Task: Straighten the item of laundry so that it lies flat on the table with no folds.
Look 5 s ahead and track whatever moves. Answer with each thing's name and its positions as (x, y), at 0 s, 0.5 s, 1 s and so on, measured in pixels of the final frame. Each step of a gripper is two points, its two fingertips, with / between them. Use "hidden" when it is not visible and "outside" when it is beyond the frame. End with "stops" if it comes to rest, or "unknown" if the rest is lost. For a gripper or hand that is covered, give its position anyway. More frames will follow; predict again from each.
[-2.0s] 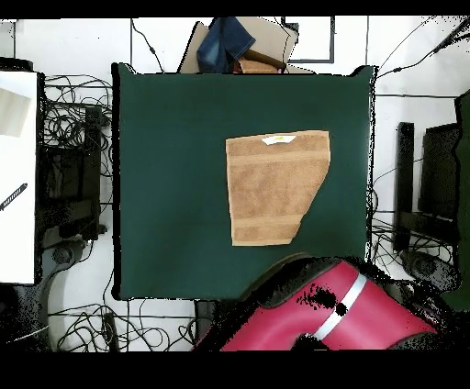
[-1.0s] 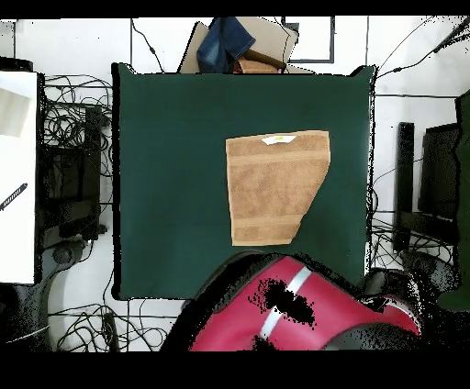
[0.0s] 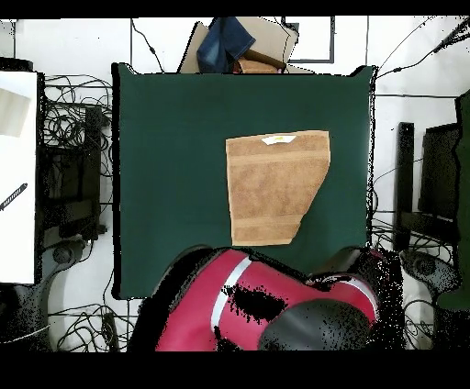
black robot gripper: (314, 302)/(322, 316) (300, 284)/(307, 297) (287, 268)/(295, 281) (273, 248)/(281, 261) (262, 234)/(269, 247) (269, 223)/(275, 236) (269, 223)/(275, 236) (269, 224)/(274, 237) (267, 224)/(271, 237) (264, 225)/(268, 238) (260, 225)/(264, 238)

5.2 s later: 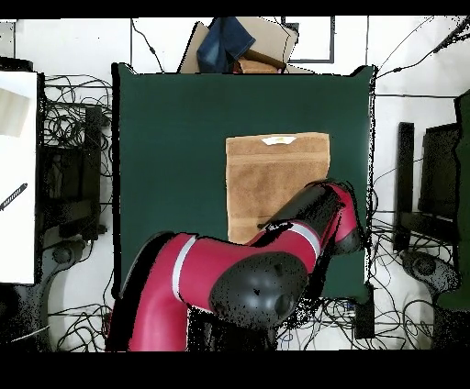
black robot gripper: (258, 225)/(263, 239) (258, 226)/(262, 239) (256, 227)/(260, 240) (254, 228)/(258, 241) (251, 229)/(255, 242) (249, 230)/(254, 243) (249, 230)/(254, 243) (249, 230)/(253, 243) (245, 229)/(249, 242) (239, 229)/(242, 242) (238, 229)/(242, 243)

